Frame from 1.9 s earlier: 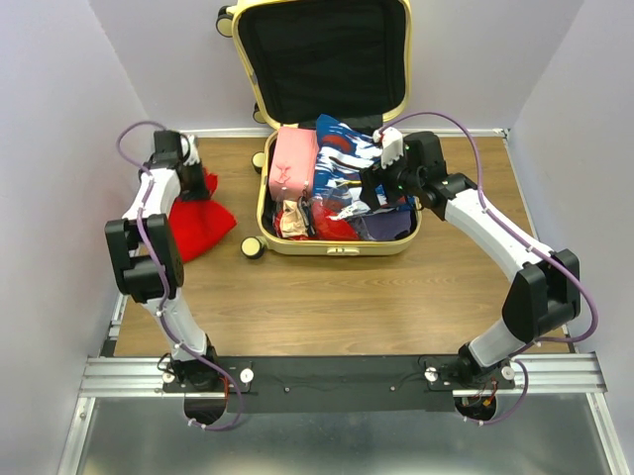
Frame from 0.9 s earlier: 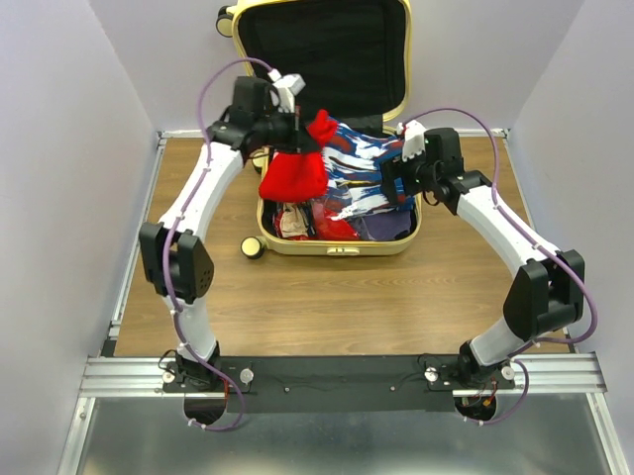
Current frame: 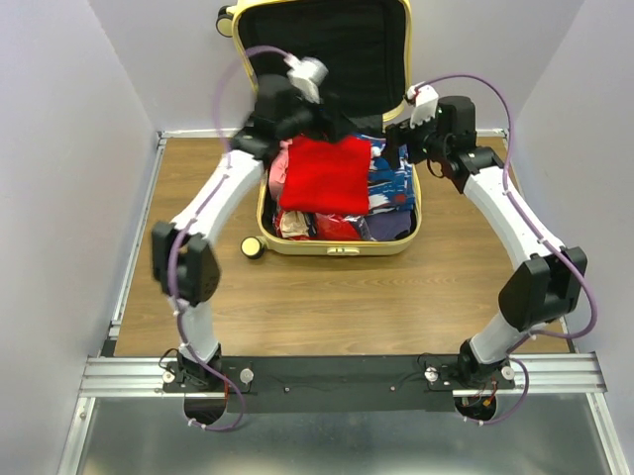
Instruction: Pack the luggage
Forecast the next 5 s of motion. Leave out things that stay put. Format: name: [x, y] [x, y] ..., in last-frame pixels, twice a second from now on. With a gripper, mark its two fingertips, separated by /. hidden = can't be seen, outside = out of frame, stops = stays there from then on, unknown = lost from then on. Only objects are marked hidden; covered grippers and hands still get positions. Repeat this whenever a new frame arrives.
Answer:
yellow wheeled suitcase: [332, 129] [332, 129] [332, 129] [332, 129] [333, 129] [335, 149] [335, 180] [335, 181] stops
robot's left gripper: [333, 120]/[355, 127] [228, 24]/[244, 32] [217, 14]/[232, 21] [229, 30]/[229, 30] [233, 38]/[233, 38] [234, 113]/[234, 113] [235, 227]/[237, 238] [211, 166]/[219, 180] [260, 203]/[261, 205] [248, 205]/[250, 212] [228, 166]/[232, 168]
robot's right gripper: [381, 153]/[409, 140] [340, 171]/[359, 160] [342, 168]/[364, 156] [367, 155]/[392, 144] [382, 150]/[409, 141] [445, 143]/[478, 143] [440, 164]/[472, 162] [430, 179]/[457, 176] [422, 197]/[445, 194] [433, 202]/[451, 200] [429, 208]/[440, 209]

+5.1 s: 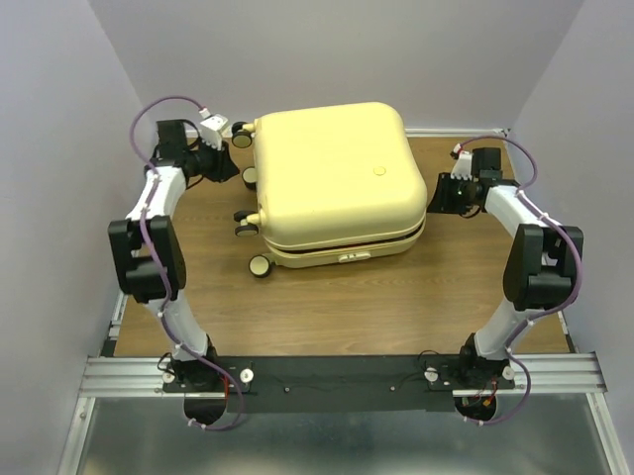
yellow wheeled suitcase: [339, 184] [334, 178] [328, 172] [325, 170] [325, 170] [320, 172] [287, 189] [305, 189] [326, 185] [295, 171] [291, 169]
robot's left gripper: [237, 168]/[240, 170] [279, 147]/[281, 149] [184, 138]/[192, 138] [205, 191]/[212, 188] [210, 201]/[216, 198] [218, 196]/[224, 193] [204, 192]/[210, 189] [265, 150]/[269, 151] [188, 141]/[200, 139] [184, 215]/[193, 210] [198, 198]/[207, 194]
robot's right gripper: [428, 210]/[438, 211] [418, 233]/[424, 235] [385, 247]/[390, 247] [422, 195]/[431, 195] [429, 145]/[439, 148] [395, 162]/[403, 164] [368, 228]/[375, 225] [390, 226]/[399, 216] [375, 239]/[383, 226] [311, 239]/[323, 220] [372, 216]/[399, 206]

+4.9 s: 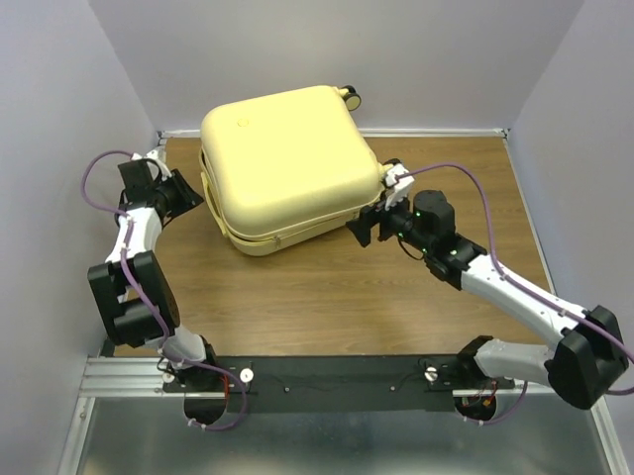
robot's left gripper: [193, 202]/[202, 198] [197, 197]/[208, 192] [200, 191]/[212, 187] [208, 194]/[213, 192] [208, 194]/[213, 193] [208, 195]/[210, 194] [208, 198]/[213, 195] stops
robot's right gripper: [348, 221]/[373, 204] [396, 208]/[420, 205] [391, 180]/[413, 161] [389, 169]/[401, 154] [382, 165]/[396, 151] [412, 173]/[435, 158] [384, 211]/[401, 202] [358, 219]/[371, 212] [347, 222]/[358, 216] [347, 216]/[355, 212] [356, 212]/[356, 212]

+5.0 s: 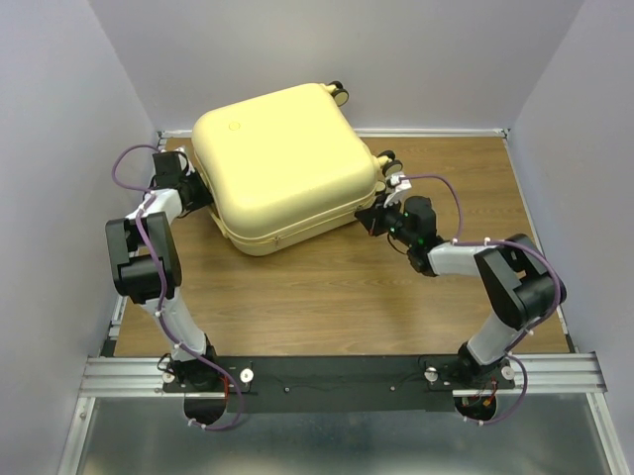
yellow wheeled suitcase: [286, 168] [290, 165] [293, 156] [305, 159] [319, 162] [304, 166] [298, 166] [292, 166] [288, 165] [289, 162] [289, 159]
robot's left gripper: [210, 201]/[213, 200] [210, 193]/[213, 192] [215, 172]/[218, 171] [222, 159]/[225, 159] [245, 152]/[250, 155] [176, 85]/[201, 104] [275, 173]/[267, 208] [323, 218]/[301, 245] [335, 227]/[326, 238] [331, 228]/[320, 241] [319, 220]/[308, 234]
robot's right gripper: [358, 211]/[358, 211] [382, 199]/[382, 199] [380, 178]/[380, 178] [374, 162]/[374, 162] [387, 189]/[387, 189] [352, 211]/[352, 211] [337, 217]/[337, 217] [338, 216]/[338, 216] [344, 212]/[344, 212] [376, 190]/[376, 190] [389, 160]/[389, 160]

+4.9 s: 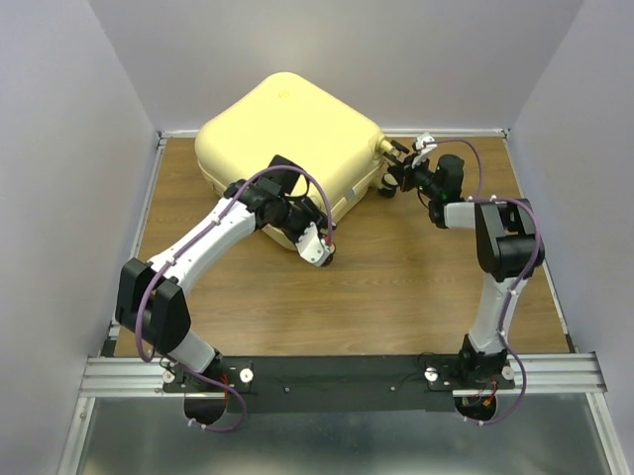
yellow wheeled suitcase: [289, 159] [288, 158] [288, 158] [284, 163] [273, 173] [291, 176] [301, 170] [288, 163] [283, 160] stops
robot's left gripper: [321, 223]/[311, 237] [320, 218]/[309, 232] [326, 201]/[308, 228] [172, 105]/[204, 127] [167, 137]/[184, 138] [234, 111]/[244, 120] [271, 96]/[291, 119] [233, 175]/[253, 199] [237, 199]/[254, 226] [233, 176]/[251, 206] [243, 208]/[258, 233]
robot's right gripper: [391, 167]/[391, 167] [378, 141]/[378, 141] [362, 136]/[362, 136] [360, 152]/[360, 152] [349, 184]/[349, 184] [349, 225]/[349, 225] [344, 227]/[344, 227] [321, 222]/[321, 222] [310, 223]/[310, 223] stops

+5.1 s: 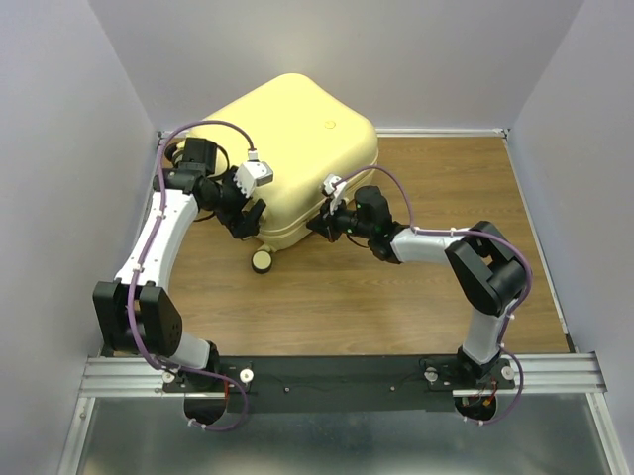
yellow wheeled suitcase: [281, 159] [280, 158] [274, 158] [271, 155] [270, 154] [264, 151] [257, 147] [257, 148] [257, 149] [266, 150] [294, 158]
robot's left gripper: [245, 209]/[259, 232] [244, 214]/[257, 231] [223, 212]/[237, 226] [207, 205]/[223, 219] [204, 208]/[219, 219] [191, 194]/[208, 203] [156, 174]/[184, 181] [145, 103]/[178, 123] [141, 102]/[158, 104] [172, 119]/[188, 126] [231, 120]/[233, 124]
robot's right gripper: [308, 222]/[308, 222] [314, 216]/[314, 216] [377, 179]/[377, 179] [373, 166]/[373, 166] [353, 140]/[353, 140] [342, 138]/[342, 138] [340, 144]/[340, 144] [339, 146]/[339, 146] [340, 147]/[340, 147] [342, 157]/[342, 157] [371, 184]/[371, 184]

